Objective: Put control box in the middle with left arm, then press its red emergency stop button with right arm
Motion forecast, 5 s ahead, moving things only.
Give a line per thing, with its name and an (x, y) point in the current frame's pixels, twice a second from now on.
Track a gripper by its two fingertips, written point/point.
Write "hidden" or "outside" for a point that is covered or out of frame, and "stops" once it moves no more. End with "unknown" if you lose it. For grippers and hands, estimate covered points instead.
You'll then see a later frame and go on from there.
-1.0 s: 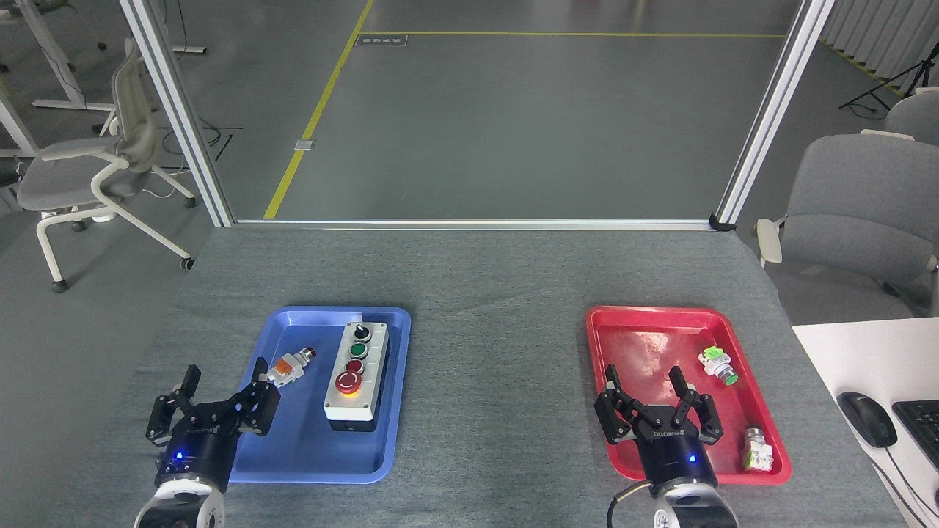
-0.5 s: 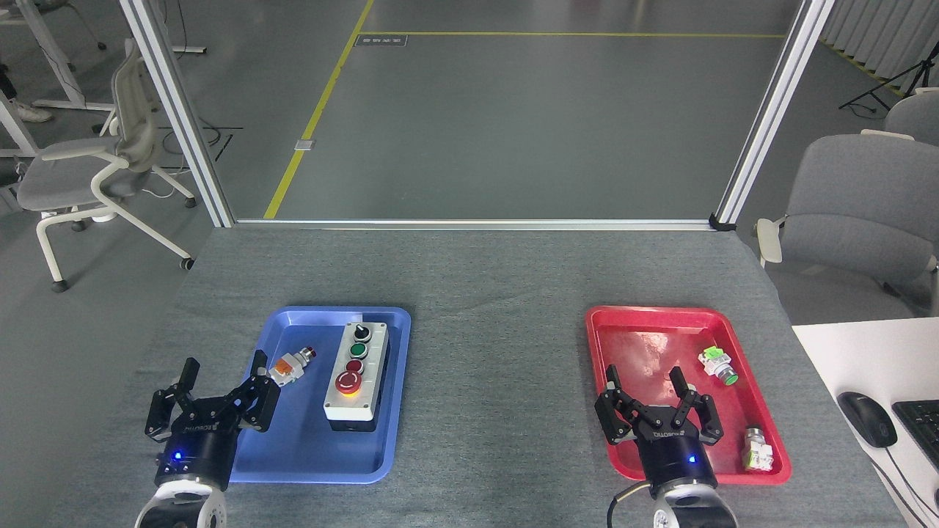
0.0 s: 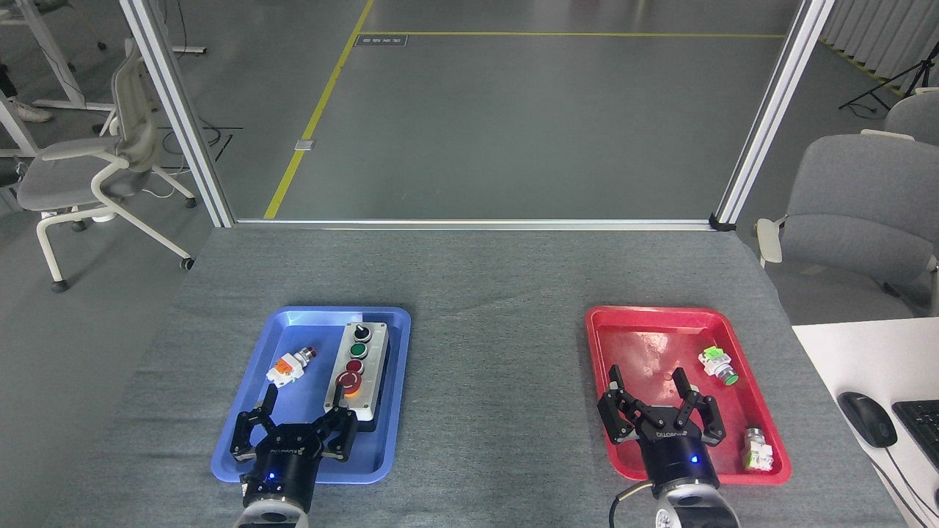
grey control box with buttons: (357, 375) (357, 375) (357, 375) (357, 375) (357, 375) (357, 375) (356, 363) (377, 335) (463, 349) (506, 379) (510, 396)
robot's left gripper: (272, 386)/(334, 383) (273, 396)/(332, 391) (289, 403)/(348, 396) (323, 404)/(380, 398) (321, 405)/(377, 400) (323, 394)/(377, 389) (352, 380)/(352, 380) (364, 342)/(364, 342) (455, 357)/(455, 357) (502, 394)/(502, 394) (474, 402)/(522, 420)

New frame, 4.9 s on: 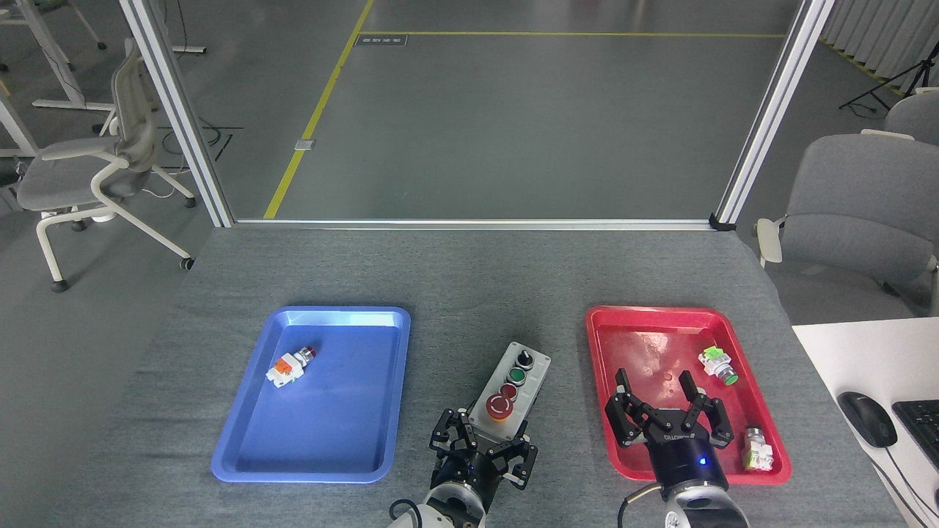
grey control box with buttons: (511, 395) (508, 400) (496, 408) stops
robot's left gripper: (478, 401)/(521, 417) (477, 404)/(531, 423) (393, 431)/(449, 450) (241, 378)/(302, 383) (183, 336)/(241, 328) (183, 334)/(241, 324) (184, 335)/(242, 326) (209, 351)/(264, 341) (234, 365)/(287, 352) stops
robot's right gripper: (678, 370)/(620, 370) (677, 369)/(619, 369) (672, 369)/(615, 370) (641, 374)/(586, 378) (565, 369)/(546, 373) (496, 381)/(496, 381) (478, 397)/(478, 397) (477, 409)/(477, 409) (553, 363)/(517, 373) (689, 366)/(631, 369) (723, 371)/(662, 371)

